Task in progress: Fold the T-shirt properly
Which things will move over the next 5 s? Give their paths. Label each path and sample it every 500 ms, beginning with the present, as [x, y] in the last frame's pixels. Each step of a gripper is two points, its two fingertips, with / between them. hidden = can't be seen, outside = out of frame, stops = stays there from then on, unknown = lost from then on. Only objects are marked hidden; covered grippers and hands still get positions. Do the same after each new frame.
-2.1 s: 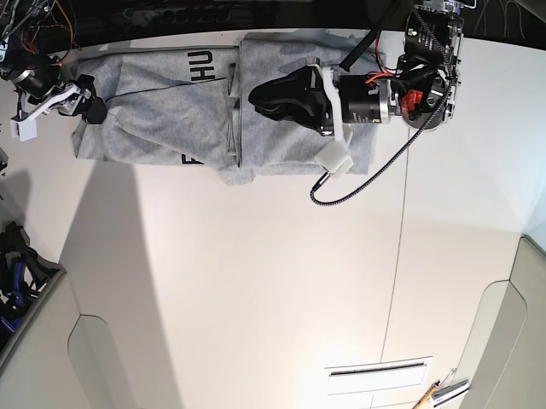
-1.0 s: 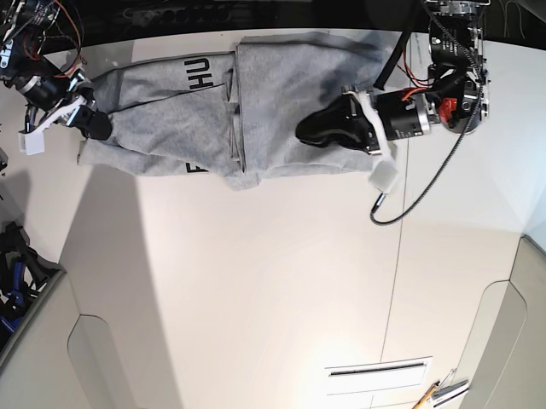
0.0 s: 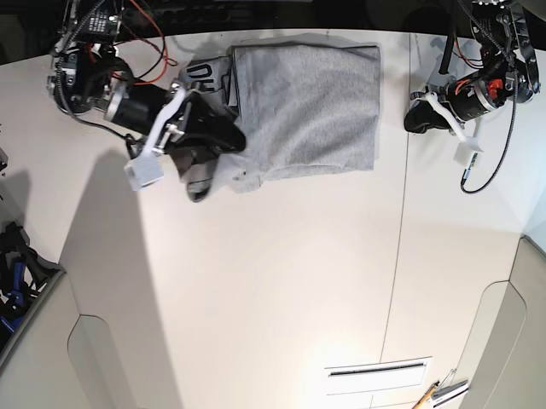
grey T-shirt with black lettering: [282, 114] [314, 112] stops
robot's left gripper: [404, 121]/[403, 121] [401, 122]/[400, 122] [382, 117]/[381, 117] [375, 115]/[374, 115] [375, 115]/[374, 115] [375, 115]/[374, 115] [375, 115]/[374, 115] [375, 116]/[374, 116] [375, 116]/[374, 116] [418, 138]/[416, 137] [408, 120]/[399, 113]
robot's right gripper: [222, 153]/[220, 154] [337, 129]/[335, 131] [349, 132]/[347, 134] [373, 134]/[371, 136] [391, 149]/[375, 168] [376, 159]/[360, 180] [245, 198]/[245, 198] [254, 148]/[254, 149] [354, 95]/[353, 96] [302, 162]/[302, 162] [205, 180]/[205, 180]

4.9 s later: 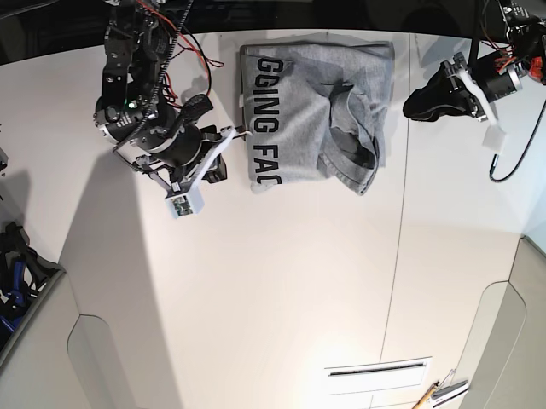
robot's left gripper: [416, 116]/[408, 110] [364, 98]/[353, 87] [363, 100]/[349, 87] [366, 106]/[351, 93] [338, 93]/[324, 78] [335, 86]/[333, 85] [342, 70]/[341, 68] [393, 98]/[391, 96] [408, 111]/[394, 95] [410, 103]/[399, 92] [460, 128]/[459, 127]
robot's right gripper: [215, 179]/[214, 179] [239, 178]/[239, 178] [279, 153]/[278, 153] [293, 140]/[292, 140] [291, 140]/[291, 141] [290, 140]/[290, 140] [287, 140]/[287, 140] [287, 140]/[287, 140] [287, 140]/[287, 140] [301, 181]/[301, 181] [327, 115]/[327, 116]

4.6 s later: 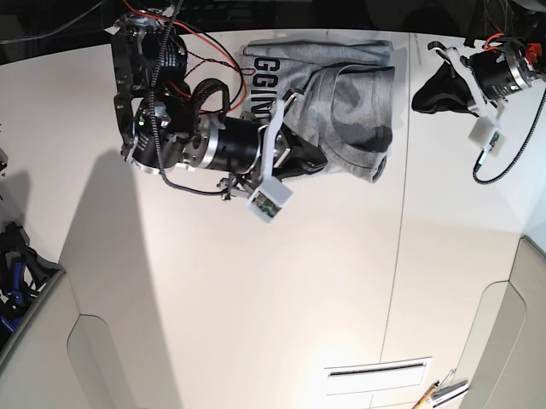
grey T-shirt with black lettering: [318, 111] [322, 113] [282, 130] [178, 167] [86, 142] [67, 138] stops
robot's left gripper: [413, 102]/[412, 102] [460, 126]/[459, 126] [459, 123]/[459, 123] [459, 127]/[459, 126] [458, 128]/[457, 127] [458, 128]/[457, 128] [480, 79]/[479, 78] outside outside outside unknown
robot's right gripper: [312, 169]/[312, 169] [325, 110]/[325, 111] [303, 130]/[303, 130] [177, 157]/[177, 157] [71, 137]/[71, 137] [38, 185]/[38, 185] [53, 150]/[52, 150] outside outside outside unknown

